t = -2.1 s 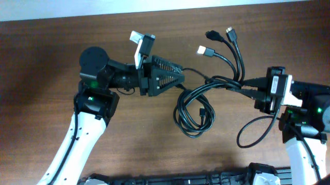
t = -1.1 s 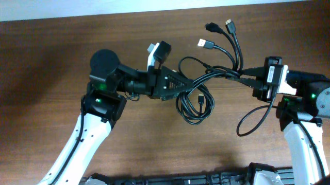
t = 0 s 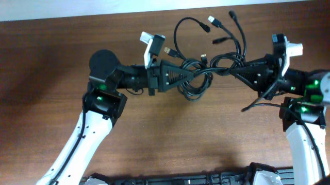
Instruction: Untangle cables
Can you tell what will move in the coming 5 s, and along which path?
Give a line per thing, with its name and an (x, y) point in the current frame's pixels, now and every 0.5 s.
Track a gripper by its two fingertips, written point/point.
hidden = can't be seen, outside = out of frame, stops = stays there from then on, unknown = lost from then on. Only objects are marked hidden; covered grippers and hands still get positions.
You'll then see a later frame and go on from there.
tangled black cable bundle: (207, 65) (181, 47) (178, 38) (200, 46) (216, 53) (220, 56) (214, 52) (198, 39) (188, 33) (208, 49) (217, 55)
robot's left gripper: (190, 73)/(190, 73) (164, 54)/(164, 54) (160, 45)/(160, 45) (185, 53)/(185, 53) (202, 63)/(202, 63) (204, 66)/(204, 66) (206, 66)/(206, 66) (187, 51)/(187, 51) (169, 31)/(170, 31) (194, 50)/(194, 50) (202, 58)/(202, 58)
robot's right gripper: (232, 69)/(232, 68) (237, 72)/(236, 61) (217, 85)/(213, 69) (217, 85)/(215, 64) (219, 81)/(218, 62) (220, 76)/(220, 65) (221, 70)/(221, 70) (220, 71)/(220, 71) (220, 76)/(220, 68) (220, 76)/(218, 59) (220, 72)/(220, 60)

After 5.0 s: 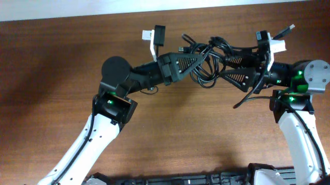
tangled black cable bundle: (217, 55) (219, 58) (219, 60) (199, 47) (173, 36) (190, 51) (185, 47) (196, 50) (200, 55) (203, 58) (202, 57)
robot's left gripper: (202, 58)/(202, 58) (203, 60)/(203, 60) (206, 62)/(206, 62) (177, 44)/(177, 44) (156, 32)/(156, 31) (176, 47)/(176, 46) (170, 42)/(171, 42) (182, 48)/(183, 48) (191, 54)/(191, 54) (196, 61)/(196, 61) (190, 59)/(190, 59)
robot's right gripper: (220, 72)/(220, 60) (220, 69)/(220, 63) (220, 65)/(220, 65) (220, 66)/(220, 66) (220, 71)/(219, 64) (222, 61)/(225, 44) (238, 22)/(249, 22) (204, 67)/(225, 43) (203, 68)/(225, 43) (211, 58)/(238, 37) (228, 47)/(262, 37)

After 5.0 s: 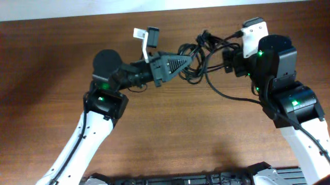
tangled black cable bundle: (202, 57) (185, 52) (183, 51) (188, 62) (198, 75) (208, 89) (208, 91) (213, 83) (214, 80) (216, 81) (218, 82)
robot's left gripper: (190, 59)/(190, 59) (171, 50)/(171, 50) (167, 51)/(167, 51) (170, 63)/(170, 64) (192, 82)/(192, 83) (199, 90)/(199, 90) (203, 80)/(201, 96) (200, 64)/(202, 94) (194, 54)/(203, 80) (204, 64)/(210, 90) (204, 65)/(210, 91)
robot's right gripper: (228, 47)/(262, 37) (254, 54)/(290, 52) (233, 59)/(265, 52) (219, 79)/(245, 55) (212, 90)/(231, 59) (208, 102)/(220, 66) (213, 87)/(214, 85) (224, 76)/(225, 75) (224, 76)/(225, 75) (223, 76)/(224, 75) (220, 76)/(221, 75)

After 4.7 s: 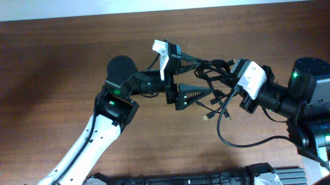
tangled black cable bundle: (217, 81) (220, 82) (223, 83) (220, 86) (219, 87) (223, 86) (216, 73) (213, 69) (225, 83) (222, 84) (217, 85)
robot's left gripper: (204, 64)/(210, 91) (205, 66)/(212, 92) (209, 69)/(216, 96) (213, 76)/(215, 89) (214, 81)/(214, 81) (214, 78)/(214, 78) (184, 50)/(184, 50) (165, 36)/(165, 36) (141, 36)/(149, 34) (180, 62)/(182, 88) (194, 63)/(199, 95)
robot's right gripper: (222, 76)/(223, 76) (220, 74)/(220, 74) (218, 76)/(218, 76) (217, 77)/(217, 77) (216, 78)/(217, 78) (222, 77)/(222, 77) (230, 75)/(230, 75) (229, 77)/(229, 77) (233, 78)/(233, 78) (226, 78)/(226, 78) (220, 79)/(220, 79)

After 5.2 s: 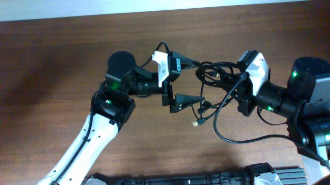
tangled black cable bundle: (216, 85) (215, 86) (214, 88) (217, 82) (206, 66) (189, 56) (225, 95) (220, 95) (212, 99) (205, 102) (202, 98)
robot's left gripper: (199, 65)/(203, 98) (205, 75)/(208, 93) (210, 84)/(211, 91) (211, 77)/(211, 77) (171, 45)/(171, 45) (144, 33)/(144, 33) (143, 50)/(146, 47) (168, 67)/(172, 83) (180, 68)/(180, 102) (185, 93)/(185, 93) (150, 68)/(150, 68)
robot's right gripper: (219, 79)/(219, 79) (217, 80)/(217, 80) (217, 80)/(217, 80) (222, 81)/(222, 80) (226, 86)/(226, 86) (227, 86)/(227, 86) (229, 85)/(229, 85) (225, 85)/(225, 85) (216, 90)/(217, 90) (212, 95)/(212, 95) (215, 93)/(215, 92)

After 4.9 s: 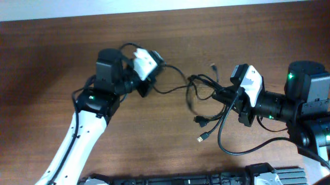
tangled black cable bundle: (203, 96) (202, 101) (203, 100) (196, 103) (192, 105) (195, 105) (194, 102) (189, 97) (189, 97) (191, 99) (192, 101)
robot's left gripper: (159, 69)/(159, 69) (139, 67)/(147, 67) (146, 65)/(166, 75) (169, 57)/(177, 86) (187, 74)/(187, 103) (194, 95)/(194, 95) (194, 92)/(194, 93) (185, 85)/(185, 85) (188, 84)/(188, 84) (193, 87)/(193, 88) (195, 90)/(195, 90)
robot's right gripper: (215, 93)/(215, 93) (215, 91)/(216, 91) (215, 91)/(216, 91) (203, 93)/(203, 92) (199, 91)/(199, 91) (198, 93)/(198, 92) (198, 99)/(206, 74) (211, 99)/(225, 75) (216, 96)/(226, 79) (220, 89)/(220, 89) (217, 91)/(219, 87)

